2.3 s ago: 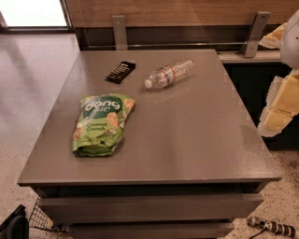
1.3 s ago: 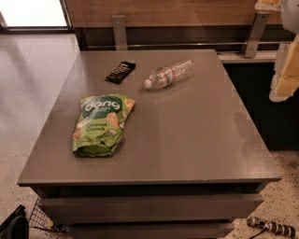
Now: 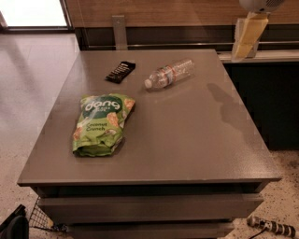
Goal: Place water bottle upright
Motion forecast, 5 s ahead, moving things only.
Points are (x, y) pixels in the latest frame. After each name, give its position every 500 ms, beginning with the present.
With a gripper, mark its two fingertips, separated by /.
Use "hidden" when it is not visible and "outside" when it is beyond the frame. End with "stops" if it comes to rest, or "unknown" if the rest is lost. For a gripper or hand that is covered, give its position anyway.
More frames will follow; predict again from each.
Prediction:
robot gripper with yellow fingers: (235, 60)/(220, 0) (224, 55)/(214, 0) (221, 52)/(213, 0) (217, 56)/(207, 0) (213, 61)/(198, 5) (209, 66)/(188, 12) (201, 74)/(177, 21) (195, 82)/(170, 31) (190, 87)/(165, 39) (187, 91)/(162, 44) (185, 92)/(159, 47)

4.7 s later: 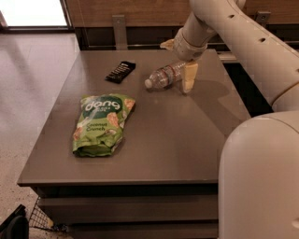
clear plastic water bottle: (171, 74) (170, 74) (169, 73) (168, 73) (166, 71) (167, 68) (173, 59) (182, 51) (185, 45) (181, 41) (174, 37)
robot gripper with yellow fingers: (186, 92)/(161, 45) (183, 91)/(159, 49) (177, 87)/(160, 55) (172, 82)/(162, 61) (169, 79)/(160, 63) (170, 76)/(162, 59) (176, 68)/(168, 50) (183, 60)/(177, 41) (185, 55)/(181, 35) (180, 51)/(179, 31) (170, 47)/(175, 28)

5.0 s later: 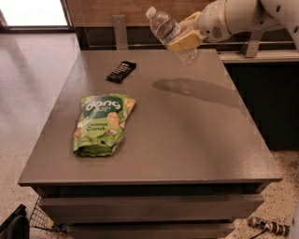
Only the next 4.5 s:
clear plastic water bottle: (174, 37) (169, 38) (171, 42) (176, 47) (178, 52) (180, 57) (181, 60) stops
robot gripper with yellow fingers: (170, 47)/(175, 28) (164, 48)/(172, 31) (163, 52)/(173, 38) (170, 56)/(180, 44) (172, 60)/(183, 49) (172, 64)/(184, 53) (174, 67)/(185, 58) (174, 67)/(185, 58) (169, 74)/(192, 55) (164, 82)/(199, 53)

